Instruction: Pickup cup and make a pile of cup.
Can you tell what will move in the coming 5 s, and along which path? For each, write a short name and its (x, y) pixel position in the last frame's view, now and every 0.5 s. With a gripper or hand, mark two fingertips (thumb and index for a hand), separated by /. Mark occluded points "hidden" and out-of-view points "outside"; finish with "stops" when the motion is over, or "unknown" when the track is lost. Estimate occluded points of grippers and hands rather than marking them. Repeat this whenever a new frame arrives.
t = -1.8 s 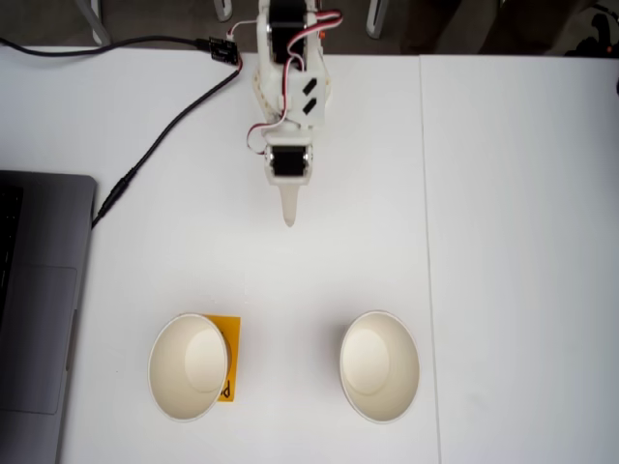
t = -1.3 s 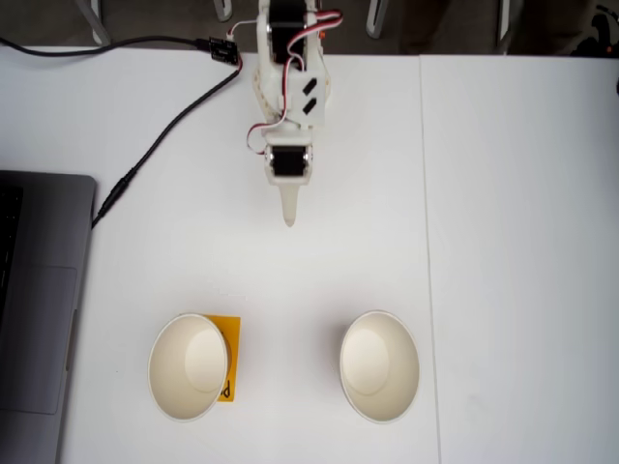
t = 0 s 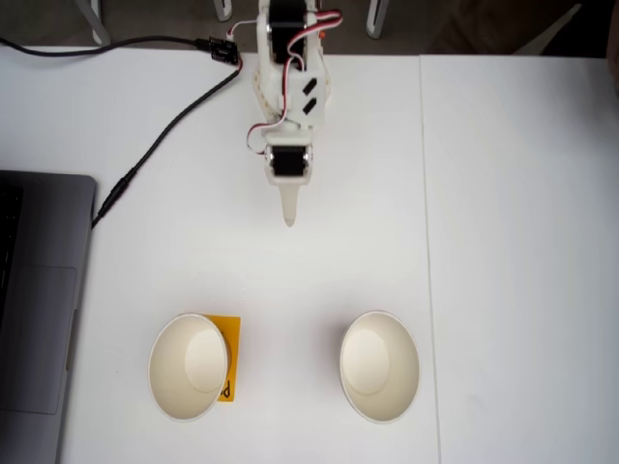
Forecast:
white robot gripper: (289, 225)/(289, 220) (289, 225)/(289, 220) (289, 225)/(289, 220) (289, 232)/(289, 227) (288, 262)/(288, 256) (253, 307)/(255, 299) (211, 355)/(215, 345) (156, 405)/(176, 371) (122, 418)/(165, 346) (148, 385)/(187, 306) (166, 370)/(198, 294)

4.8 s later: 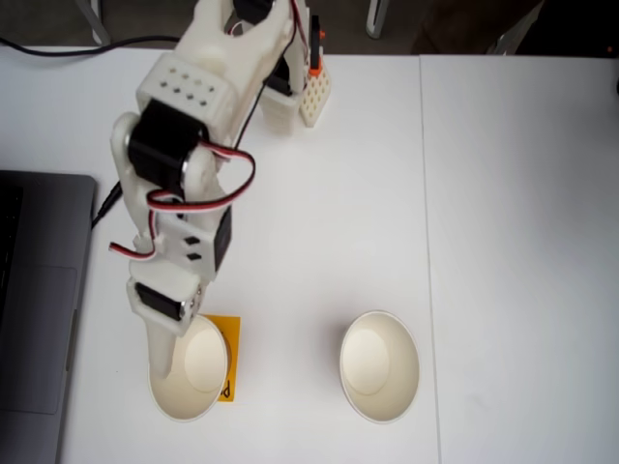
brown paper cup with yellow note: (191, 366) (191, 366) (191, 366) (191, 366) (189, 370) (188, 374) (188, 374) (193, 361) (189, 355) (171, 360) (232, 369)
white robot gripper: (161, 376)/(195, 298) (175, 362)/(202, 288) (192, 367)/(212, 293) (196, 366)/(214, 295) (194, 369)/(212, 299) (191, 372)/(210, 304) (191, 366)/(209, 308) (201, 332)/(208, 310) (197, 326)/(199, 319) (175, 345)/(178, 337) (232, 338)/(233, 332)

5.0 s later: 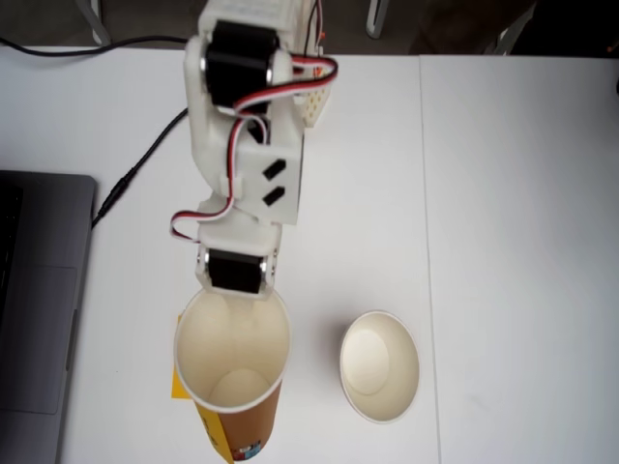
brown paper cup with yellow note: (232, 369) (305, 355) (429, 317) (423, 325) (416, 334) (408, 345) (379, 339) (398, 329) (400, 315) (393, 320) (393, 329)
white robot gripper: (232, 338)/(233, 332) (305, 305)/(305, 300) (403, 272)/(401, 267) (398, 282)/(396, 277) (390, 293)/(388, 288) (386, 304)/(384, 299) (364, 303)/(363, 297) (377, 289)/(375, 284) (377, 278)/(375, 274) (372, 284)/(370, 279) (372, 293)/(370, 287)

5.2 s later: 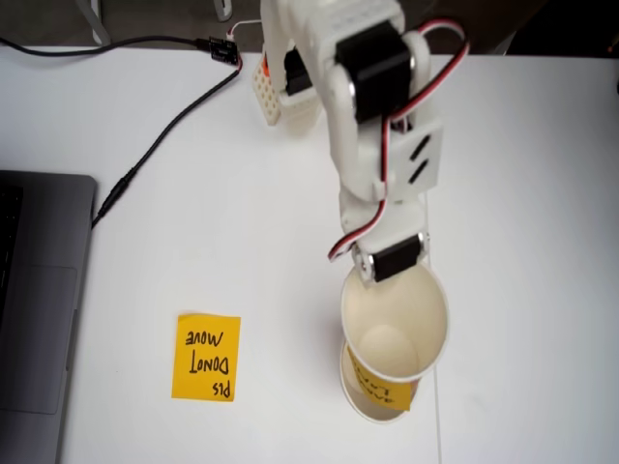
brown paper cup with yellow note: (395, 333) (387, 332) (385, 343) (385, 360) (384, 365) stops
white robot gripper: (373, 297)/(371, 291) (370, 299)/(368, 293) (371, 308)/(367, 295) (381, 334)/(365, 292) (373, 357)/(354, 288) (332, 361)/(323, 283) (300, 344)/(298, 269) (292, 312)/(292, 249) (286, 276)/(287, 232) (287, 228)/(287, 221) (288, 218)/(288, 214)

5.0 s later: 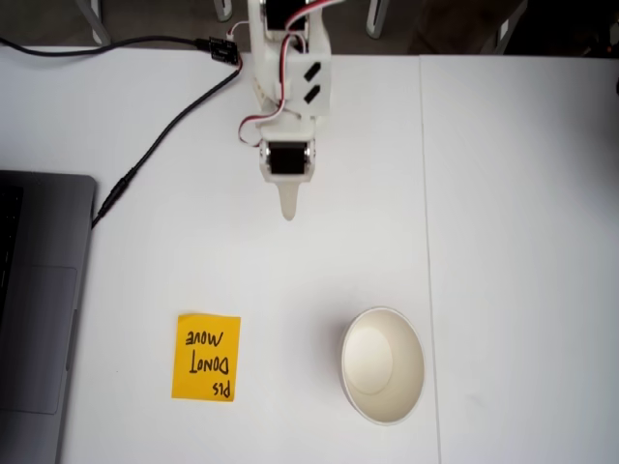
brown paper cup with yellow note: (384, 365) (384, 365) (384, 365) (384, 365) (384, 365) (384, 365) (387, 367) (401, 373) (416, 380) (309, 375) (195, 365)
human hand: outside outside outside outside outside outside (608, 201)/(597, 265) (556, 267)/(511, 347) (504, 332)/(425, 430) (365, 355)/(271, 445) (242, 355)/(156, 422)

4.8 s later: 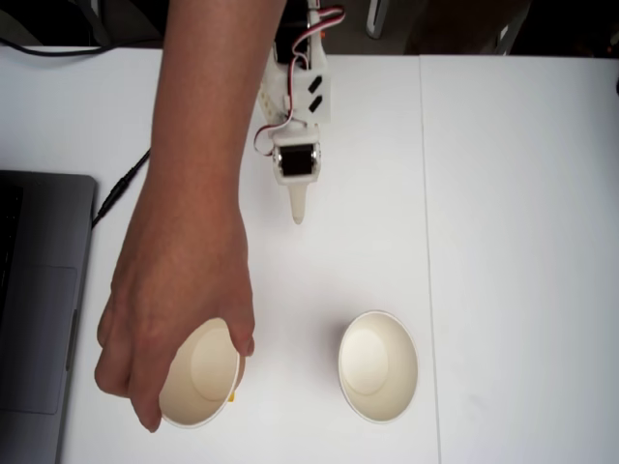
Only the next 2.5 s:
human hand: (246, 352)/(152, 427) (238, 356)/(157, 418) (226, 369)/(143, 418) (212, 390)/(128, 422) outside outside

